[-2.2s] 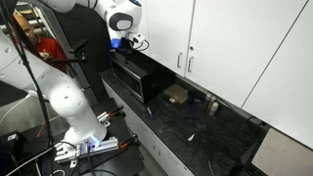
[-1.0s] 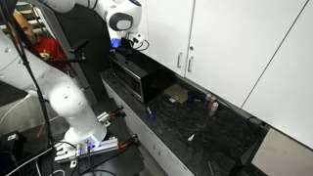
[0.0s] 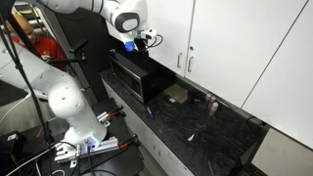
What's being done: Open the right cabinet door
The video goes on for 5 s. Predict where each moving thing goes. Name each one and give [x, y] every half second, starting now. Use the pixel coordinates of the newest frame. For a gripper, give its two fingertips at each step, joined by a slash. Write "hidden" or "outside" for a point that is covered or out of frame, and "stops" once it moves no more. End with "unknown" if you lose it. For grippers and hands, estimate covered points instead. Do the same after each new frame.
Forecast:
gripper: [146, 63]/[140, 54] [149, 62]/[143, 55] [148, 61]/[143, 55] [152, 61]/[145, 55] [161, 61]/[152, 53] [165, 60]/[156, 52] [165, 60]/[156, 52] [167, 56]/[157, 48] [174, 56]/[164, 48] [179, 61]/[168, 53] [186, 62]/[175, 54]

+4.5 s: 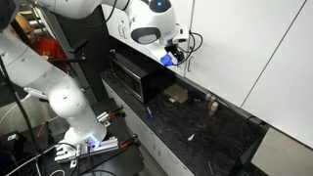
white cabinet door with lock: [237, 40] [237, 40] [237, 40] [237, 40] [237, 40] [237, 40] [237, 40] [236, 40] [234, 41] [232, 42] [230, 43]
gripper: [179, 61]/[169, 53] [187, 62]/[175, 54] [191, 64]/[180, 58] [194, 64]/[183, 58] [194, 65]/[185, 60] [191, 64]/[188, 62] [190, 63]/[188, 63] [189, 64]/[188, 63] [187, 66]/[186, 65] [183, 70]/[181, 70] [180, 74]/[179, 73]

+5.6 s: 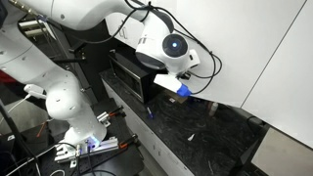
white cabinet door with lock: [228, 44] [228, 44] [228, 44] [228, 44] [228, 44] [226, 45] [225, 46] [225, 47] stops
gripper: [179, 78]/[177, 77] [178, 79]/[176, 78] [178, 79]/[177, 78] [178, 79]/[177, 78] [178, 79]/[176, 79] [177, 85]/[176, 84] [178, 93]/[176, 93] [184, 97]/[177, 94] [193, 101]/[176, 95] [198, 113]/[178, 105] [198, 120]/[179, 111]

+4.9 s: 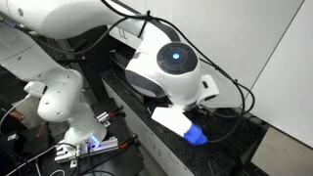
gripper: [199, 119]/[179, 110] [192, 123]/[173, 112] [180, 125]/[163, 112] [167, 121]/[153, 107] [158, 112]/[145, 100] [156, 101]/[143, 91] [155, 94]/[141, 85] [153, 85]/[139, 78] [151, 79]/[137, 73] [148, 72]/[134, 68] [145, 66]/[132, 66]

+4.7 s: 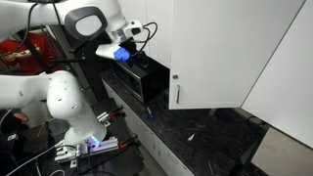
gripper: [146, 69]/[133, 67] [146, 65]/[133, 66] [156, 62]/[143, 66] [171, 55]/[160, 62] [176, 49]/[168, 60] [179, 50]/[172, 62] [181, 49]/[177, 64] [184, 53]/[179, 67] [187, 56]/[182, 70] [190, 60]/[184, 74] [192, 63]/[186, 77]

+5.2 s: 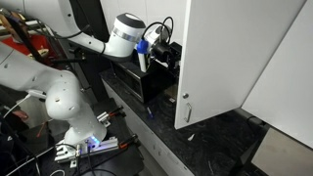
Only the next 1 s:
gripper: [193, 65]/[187, 79] [195, 66]/[188, 79] [188, 64]/[180, 70]

